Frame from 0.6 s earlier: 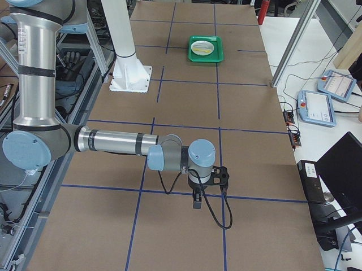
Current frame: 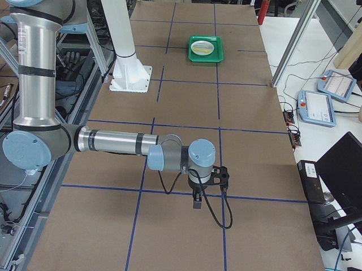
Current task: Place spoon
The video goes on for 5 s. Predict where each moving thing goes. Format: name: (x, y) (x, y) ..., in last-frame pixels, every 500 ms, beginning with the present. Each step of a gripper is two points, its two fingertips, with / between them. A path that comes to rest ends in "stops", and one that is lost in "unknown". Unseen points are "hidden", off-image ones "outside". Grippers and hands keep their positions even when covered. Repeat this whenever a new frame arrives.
right gripper: outside outside (206, 27)/(206, 25) (205, 33)/(205, 32) (204, 43)/(204, 42) (202, 47)/(202, 46) (201, 49)/(201, 48) (200, 50)/(201, 49) stops

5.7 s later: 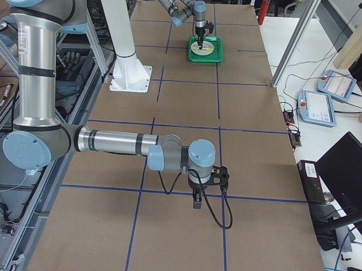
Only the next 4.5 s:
yellow spoon: (203, 49) (206, 47) (206, 50) (205, 54) (205, 58) stops
right gripper: (200, 49)/(201, 48) (203, 47)/(203, 46) (203, 50)/(203, 49) (203, 53)/(203, 52) (203, 56)/(203, 55) (204, 44)/(204, 43) (207, 28)/(207, 27) (209, 13)/(209, 11) outside outside

